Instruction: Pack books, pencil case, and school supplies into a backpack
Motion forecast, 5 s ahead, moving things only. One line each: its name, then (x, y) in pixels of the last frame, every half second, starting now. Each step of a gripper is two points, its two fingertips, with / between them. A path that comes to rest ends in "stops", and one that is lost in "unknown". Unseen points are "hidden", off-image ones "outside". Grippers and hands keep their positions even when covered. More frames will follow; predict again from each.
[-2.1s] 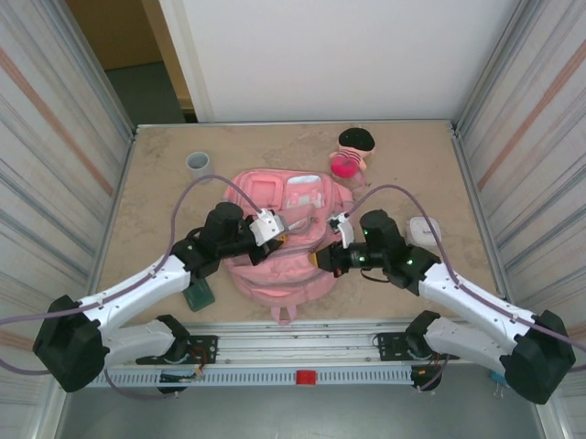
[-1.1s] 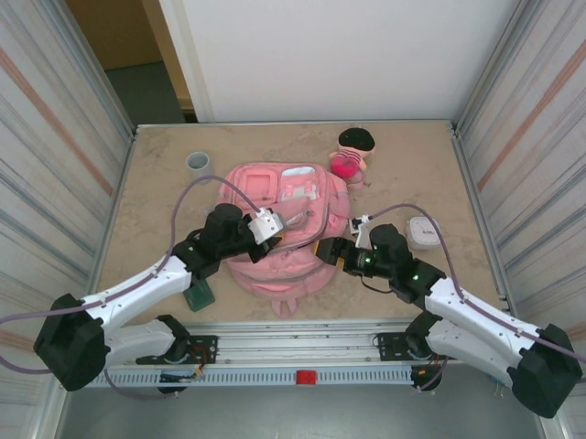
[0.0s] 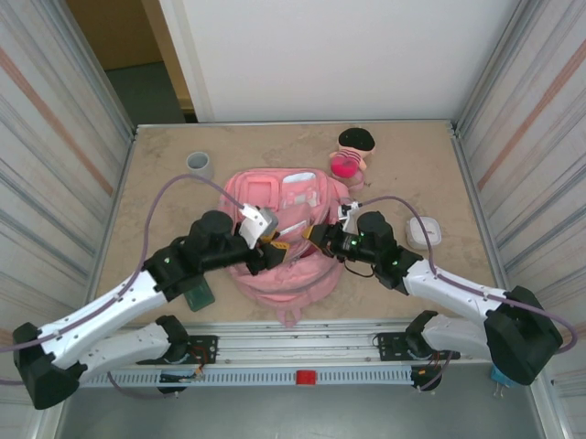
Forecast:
pink backpack: (285, 237) (276, 234) (276, 234) (284, 234) (291, 234) (296, 234) (300, 235) (303, 232) (306, 231) (310, 231) (313, 233)
robot's left gripper: (279, 232)/(289, 244) (267, 267)/(282, 271) (280, 263)/(285, 264) (261, 266)/(262, 267) (280, 264)/(280, 264) (270, 262)/(270, 263) (289, 264)/(289, 264) (282, 259)/(282, 259) (286, 260)/(286, 261) (290, 258)/(290, 258) (277, 253)/(278, 254)
robot's right gripper: (305, 231)/(307, 232) (293, 229)/(294, 230) (291, 230)/(292, 231) (314, 222)/(316, 224) (293, 232)/(303, 240) (320, 223)/(324, 226) (307, 234)/(318, 243) (321, 228)/(324, 231) (314, 233)/(324, 243) (304, 232)/(311, 237) (320, 222)/(328, 231)

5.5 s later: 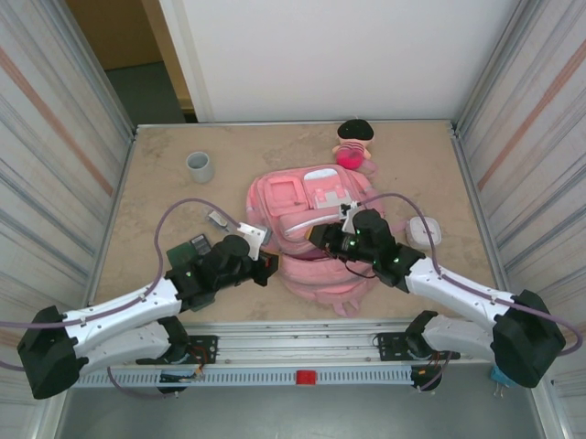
dark green notebook: (190, 276) (190, 276) (190, 276) (190, 276) (190, 276) (190, 276) (192, 274) (200, 263) (224, 244) (241, 236) (247, 233)
robot's left gripper: (278, 254)/(279, 254) (259, 232)/(260, 233) (249, 216)/(263, 217) (220, 234)/(249, 226) (188, 267)/(217, 248) (174, 289)/(200, 267) (185, 285)/(207, 269) (191, 273)/(207, 255) (224, 253)/(236, 236) (242, 245)/(250, 226) (249, 241)/(255, 222)
robot's right gripper: (308, 231)/(311, 234) (312, 228)/(315, 229) (319, 218)/(322, 220) (326, 233)/(343, 242) (343, 249)/(364, 256) (326, 248)/(347, 253) (321, 247)/(343, 251) (307, 244)/(328, 245) (266, 259)/(286, 253) (251, 262)/(270, 255) (257, 250)/(265, 247)

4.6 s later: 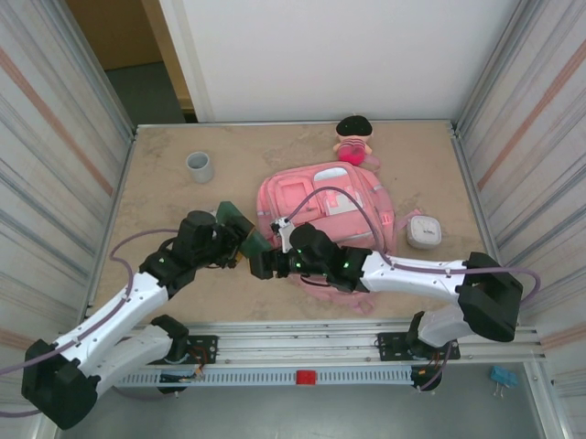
dark green notebook: (244, 235) (252, 230) (293, 208) (349, 186) (379, 187) (382, 193) (386, 195) (400, 202) (408, 216) (367, 228) (334, 235)
robot's left gripper: (245, 244)/(253, 225) (249, 242)/(257, 221) (244, 225)/(267, 211) (268, 205)/(292, 219) (321, 224)/(327, 251) (341, 236)/(342, 266) (340, 235)/(342, 251) (337, 231)/(338, 233) (324, 211)/(325, 213) (320, 207)/(322, 208) (319, 201)/(320, 202)
robot's right gripper: (249, 258)/(266, 252) (259, 249)/(267, 246) (311, 214)/(317, 214) (365, 198)/(370, 201) (393, 202)/(397, 207) (393, 207)/(397, 212) (396, 209)/(400, 214) (405, 213)/(410, 218) (413, 238)/(419, 245) (383, 245)/(387, 251) (350, 246)/(354, 252)

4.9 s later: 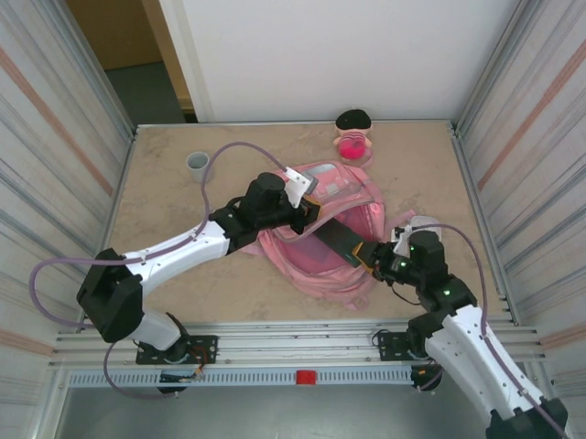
dark green notebook: (338, 238) (323, 230) (309, 223) (303, 219) (300, 225) (300, 226) (299, 223) (296, 217) (294, 214) (294, 214) hidden
robot's left gripper: (319, 202)/(320, 203) (319, 199)/(320, 199) (320, 195)/(322, 196) (322, 192)/(323, 193) (317, 188)/(319, 189) (316, 191)/(317, 191) (316, 191)/(317, 191) (316, 191)/(317, 191) (313, 190)/(314, 190) (318, 213)/(319, 214) (322, 248)/(331, 256)
robot's right gripper: (355, 248)/(359, 254) (332, 240)/(335, 246) (320, 230)/(324, 236) (308, 220)/(312, 229) (301, 240)/(309, 255) (319, 235)/(328, 249) (317, 237)/(325, 248) (308, 232)/(313, 238) (308, 225)/(316, 234) (345, 232)/(359, 241) (357, 235)/(372, 242)

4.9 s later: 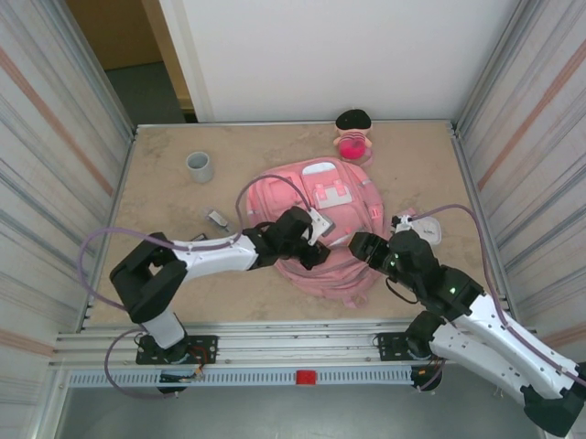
small dark calculator: (202, 247) hidden hidden hidden (203, 247) (216, 245) (231, 243) (266, 247) (286, 241) (319, 229) (353, 217)
robot's left gripper: (325, 246)/(329, 249) (300, 230)/(322, 241) (218, 245)/(242, 235) (194, 261)/(214, 245) (193, 251)/(211, 237) (194, 247)/(208, 238) (224, 239)/(237, 228) (261, 246)/(268, 231) (274, 243)/(280, 228) (280, 243)/(286, 227) (271, 228)/(293, 217)
robot's right gripper: (354, 235)/(369, 243) (356, 234)/(372, 241) (330, 232)/(348, 236) (321, 230)/(338, 235) (321, 230)/(338, 235) (322, 229)/(339, 234) (316, 232)/(332, 235) (283, 250)/(297, 250) (278, 241)/(286, 241) (288, 239)/(292, 239) (332, 219)/(335, 219)

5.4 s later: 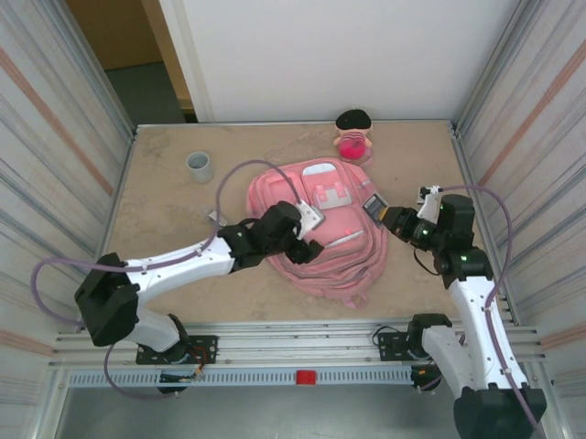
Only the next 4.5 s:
small dark calculator: (377, 209) (385, 216) (395, 225) (379, 228) (341, 226) (326, 221) (321, 217) (318, 217) (314, 216) hidden
robot's left gripper: (302, 223)/(320, 242) (332, 236)/(336, 262) (335, 235)/(335, 237) (324, 201)/(326, 202) (322, 196)/(323, 197) (321, 191)/(322, 192) (319, 189)/(320, 189) (317, 187)/(318, 188) (315, 195)/(316, 196) (324, 242)/(332, 255)
robot's right gripper: (382, 211)/(385, 213) (386, 218)/(388, 220) (398, 224)/(400, 226) (380, 241)/(382, 243) (338, 230)/(340, 232) (325, 212)/(326, 215) (312, 208)/(315, 216) (320, 218)/(326, 231) (353, 222)/(364, 236) (368, 224)/(386, 234)

